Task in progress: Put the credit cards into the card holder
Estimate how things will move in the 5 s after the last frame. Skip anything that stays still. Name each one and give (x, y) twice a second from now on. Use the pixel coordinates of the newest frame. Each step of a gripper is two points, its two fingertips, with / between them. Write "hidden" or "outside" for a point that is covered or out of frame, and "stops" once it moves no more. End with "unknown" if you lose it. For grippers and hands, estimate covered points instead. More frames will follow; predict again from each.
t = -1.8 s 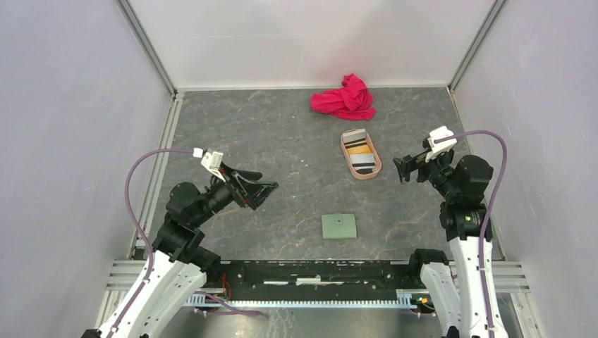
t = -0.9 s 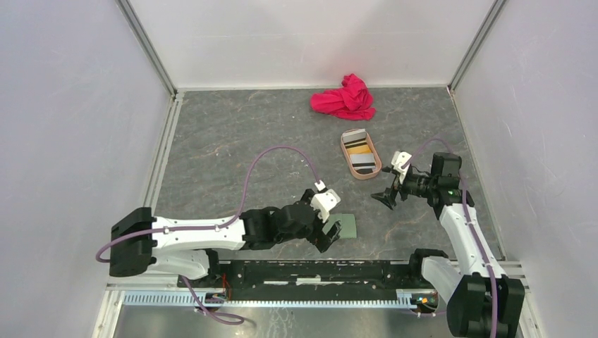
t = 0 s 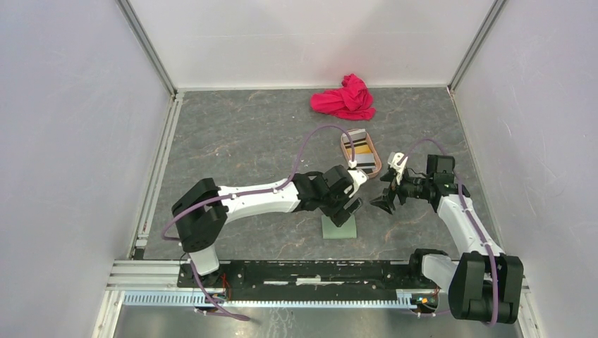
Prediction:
robot's left gripper: (330, 202)/(346, 220) (334, 212)/(341, 229) (336, 211)/(341, 224) (337, 217)/(339, 221) (339, 219)/(339, 219) (338, 218)/(338, 218) (340, 215)/(340, 215) (339, 209)/(339, 209) (334, 209)/(346, 215) stops
robot's right gripper: (370, 201)/(380, 179) (367, 206)/(372, 189) (363, 208)/(367, 198) (364, 208)/(369, 199) (365, 205)/(369, 195) (358, 208)/(361, 198) (350, 216)/(351, 215) stops

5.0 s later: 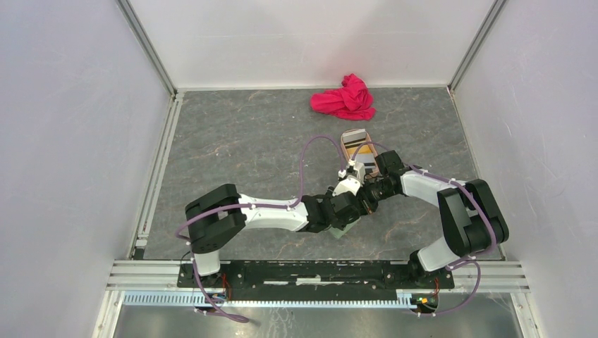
robot's left gripper: (333, 211)/(344, 217) (335, 211)/(340, 214) (336, 211)/(336, 211) (324, 207)/(324, 207) (324, 206)/(324, 206) (332, 204)/(332, 204) (332, 205)/(332, 205) (308, 209)/(308, 209) (296, 213)/(296, 213) (295, 213)/(295, 213) (293, 210)/(297, 208)
robot's right gripper: (349, 215)/(350, 215) (349, 215)/(350, 215) (349, 215)/(350, 214) (347, 217)/(350, 212) (350, 213)/(351, 199) (346, 215)/(349, 202) (349, 211)/(353, 198) (351, 209)/(357, 199) (354, 207)/(355, 206) (348, 213)/(348, 213) (336, 201)/(337, 200)

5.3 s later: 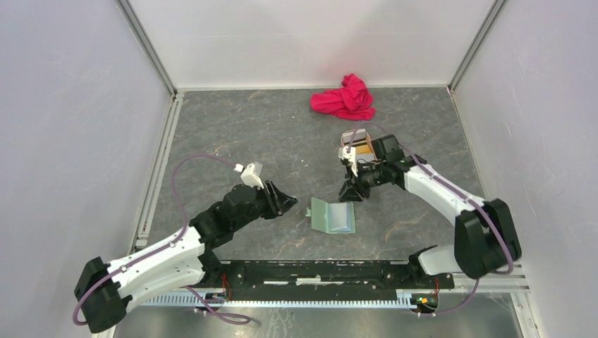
robot's left gripper: (288, 201)/(296, 199) (340, 207)/(356, 215) (333, 210)/(355, 221) (331, 214)/(350, 223) (324, 214)/(342, 220) (322, 215)/(340, 220) (322, 214)/(341, 220) (321, 215)/(341, 221) (321, 215)/(338, 220) (314, 214)/(328, 217) (296, 214)/(309, 212)
robot's right gripper: (339, 199)/(340, 194) (365, 189)/(366, 185) (363, 194)/(364, 191) (360, 195)/(362, 193) (358, 197)/(359, 195) (350, 207)/(350, 205) (345, 211)/(345, 211) stops

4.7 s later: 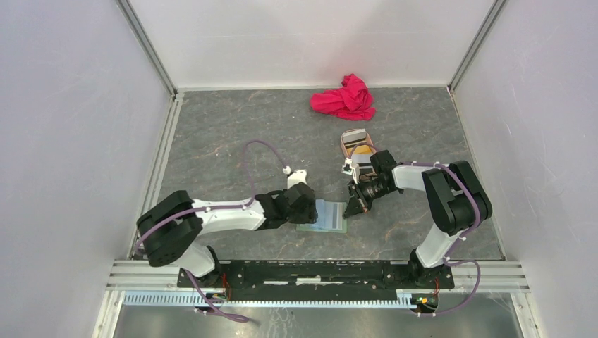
robot's left gripper: (303, 214)/(316, 214) (294, 204)/(306, 202) (319, 207)/(339, 210) (317, 212)/(337, 218) (317, 213)/(337, 219) (317, 213)/(337, 219) (319, 214)/(337, 220) (323, 213)/(341, 219) (323, 214)/(340, 219) (321, 214)/(335, 218) (320, 214)/(327, 216)

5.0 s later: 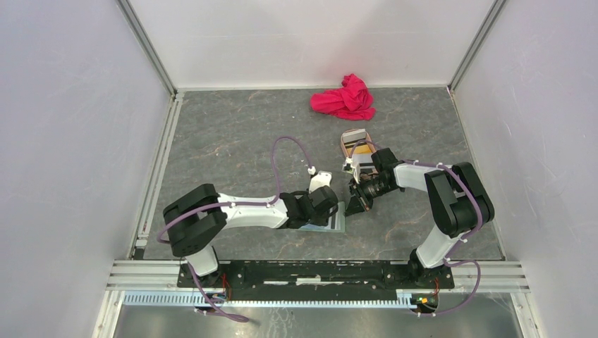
robot's left gripper: (319, 214)/(327, 216) (313, 212)/(321, 213) (300, 209)/(309, 210) (305, 205)/(315, 207) (309, 211)/(314, 212) (310, 205)/(319, 207) (320, 216)/(327, 216) (323, 214)/(330, 214) (321, 215)/(329, 215) (324, 217)/(332, 218) (325, 212)/(333, 213)
robot's right gripper: (345, 214)/(345, 213) (345, 214)/(345, 213) (344, 215)/(344, 213) (338, 215)/(338, 215) (332, 215)/(332, 215) (334, 210)/(335, 210) (342, 204)/(342, 204) (344, 208)/(344, 208) (344, 208)/(344, 208) (345, 207)/(345, 207) (351, 198)/(352, 196)

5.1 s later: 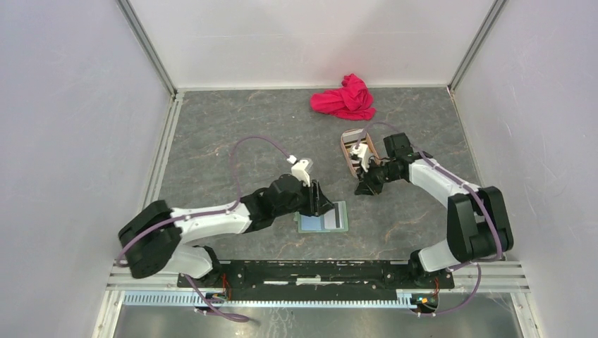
robot's left gripper: (325, 204)/(333, 205) (295, 189)/(313, 196) (285, 184)/(306, 188) (272, 181)/(292, 180) (284, 186)/(299, 187) (289, 182)/(303, 185) (271, 168)/(290, 172) stops
robot's right gripper: (355, 192)/(355, 190) (350, 192)/(350, 183) (339, 218)/(336, 209) (328, 227)/(326, 219) (332, 222)/(330, 217) (353, 180)/(353, 173) (356, 143)/(354, 118) (355, 134)/(351, 112) (354, 139)/(351, 117) stops

